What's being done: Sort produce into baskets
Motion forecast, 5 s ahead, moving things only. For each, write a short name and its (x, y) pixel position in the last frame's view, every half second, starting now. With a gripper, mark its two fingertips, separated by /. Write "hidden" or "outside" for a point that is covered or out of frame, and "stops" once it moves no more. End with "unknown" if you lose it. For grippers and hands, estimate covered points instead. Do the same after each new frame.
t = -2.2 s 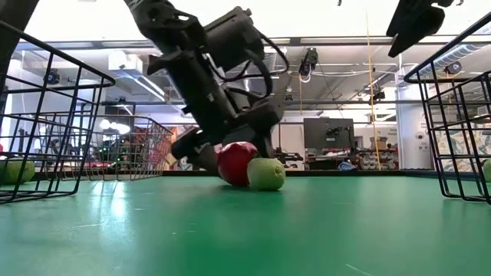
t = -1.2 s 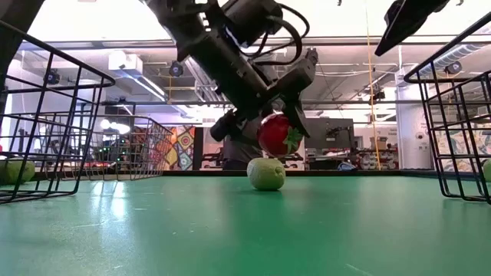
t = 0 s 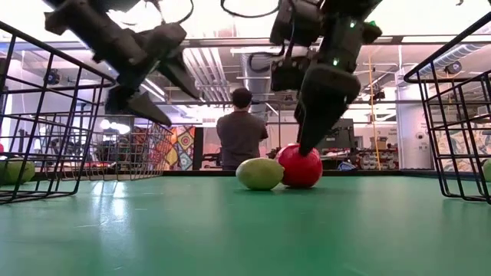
red tomato: (298, 166) (300, 148) hidden hidden hidden hidden hidden hidden hidden hidden hidden
pale green oval fruit: (259, 174) (259, 174) (259, 174) (259, 174) (259, 174) (259, 174) (258, 167) (231, 128) (144, 88) (122, 127) (121, 143)
robot's left gripper: (173, 122)/(198, 97) (165, 121)/(185, 93) (161, 105)/(171, 80) (199, 86)/(206, 49) (244, 122)/(264, 98) (252, 145)/(261, 140) (263, 182)/(274, 181) (239, 127)/(245, 125) (138, 98)/(143, 100) (114, 135)/(117, 137) (117, 154)/(121, 153)
robot's right gripper: (294, 135)/(293, 143) (288, 165)/(291, 168) (335, 29)/(338, 55) outside outside outside outside outside/(478, 6) outside/(373, 17) outside/(386, 6) outside/(388, 7)

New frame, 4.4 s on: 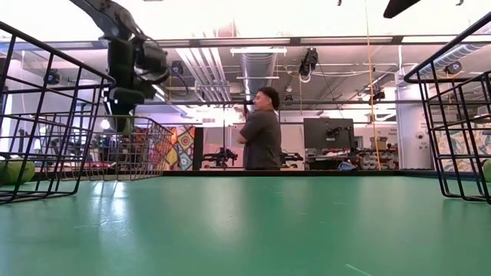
pale green oval fruit: (123, 124) (121, 140) (122, 163) (120, 169) stops
green lime: (489, 170) (489, 170) (489, 170) (489, 170) (489, 170) (489, 170) (489, 170) (367, 160) (267, 168) (250, 171) (251, 171)
robot's left gripper: (116, 131)/(119, 132) (117, 151)/(120, 150) (116, 156)/(122, 156) (125, 118)/(134, 114) (132, 53)/(136, 29) (132, 21)/outside (132, 20)/outside (125, 44)/(128, 13) (133, 59)/(137, 30) (145, 87)/(159, 66) (206, 112)/(226, 98)
robot's right gripper: outside/(381, 7) outside/(388, 6) outside/(385, 15) (355, 30)/(374, 48) (436, 132)/(439, 129) outside outside (372, 161)/(373, 162) (251, 161)/(260, 165) (238, 124)/(249, 134) (272, 17)/(280, 36)

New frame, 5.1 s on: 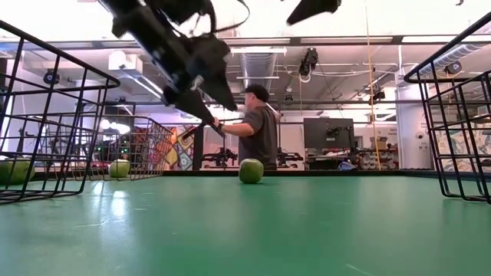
pale green oval fruit: (120, 169) (120, 169) (120, 169) (120, 169) (120, 169) (127, 169) (137, 169) stops
green lime: (251, 171) (251, 171) (249, 171) (196, 104) (135, 114) (118, 131) (112, 143) (102, 154) (91, 169) stops
robot's left gripper: (215, 120)/(235, 108) (237, 162)/(261, 157) (243, 179)/(264, 177) (216, 113)/(226, 110) (118, 117)/(126, 119) (112, 153)/(121, 155) (105, 148)/(112, 151) (93, 155)/(101, 159) (90, 112)/(107, 109) (41, 93)/(59, 82) (36, 135)/(62, 138)
robot's right gripper: outside/(290, 21) outside/(327, 2) outside/(330, 2) outside outside outside outside outside outside outside outside

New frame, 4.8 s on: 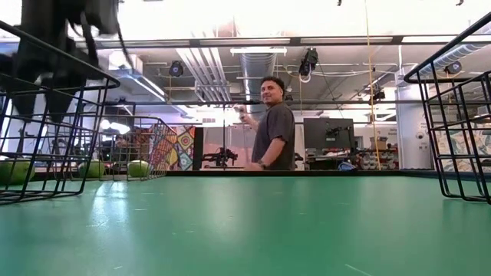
green lime: (15, 171) (15, 171) (15, 171) (15, 171) (15, 171) (15, 171) (16, 171) (18, 171) (25, 172) (44, 174) (43, 174)
robot's left gripper: (28, 122)/(55, 124) (69, 142)/(94, 143) (41, 150)/(51, 152) (34, 156)/(34, 156) (33, 147)/(33, 147) outside (21, 159)/(21, 160) (72, 125)/(72, 125) (24, 147)/(24, 147) (34, 143)/(34, 143) (38, 120)/(44, 119)

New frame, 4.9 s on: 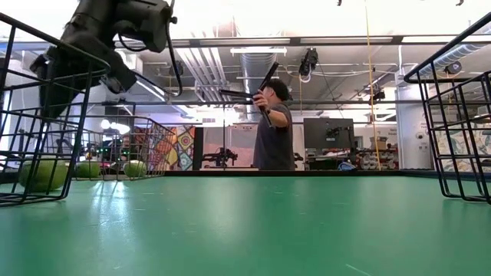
green lime: (43, 174) (44, 174) (47, 174) (57, 174) (92, 127) (110, 97) (104, 133) (104, 161) (104, 169) stops
robot's left gripper: (45, 121)/(48, 120) (43, 143)/(64, 143) (29, 154)/(57, 156) (37, 177)/(66, 181) (92, 145)/(108, 144) (108, 86)/(122, 86) (102, 144)/(113, 146) (99, 158)/(111, 160) (108, 131)/(126, 128) (164, 21)/outside (160, 4)/(160, 0)

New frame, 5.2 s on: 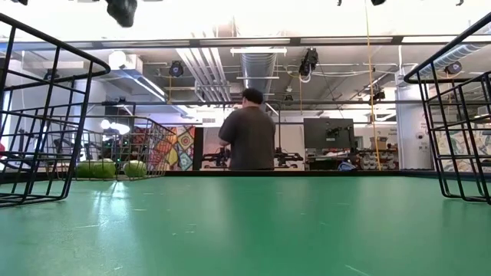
robot's left gripper: outside (145, 9)/(143, 6) (141, 41)/(139, 40) (122, 76)/(120, 75) (126, 77)/(125, 77) (127, 77)/(125, 76) (123, 74)/(121, 73) (120, 67)/(118, 67) (120, 69)/(118, 68) stops
robot's right gripper: outside outside (404, 9)/(404, 9) (399, 30)/(399, 30) (396, 42)/(396, 42) (388, 55)/(388, 55) (398, 61)/(398, 61) (398, 57)/(398, 57) (396, 71)/(396, 71) (395, 95)/(395, 96) (395, 97)/(395, 97)

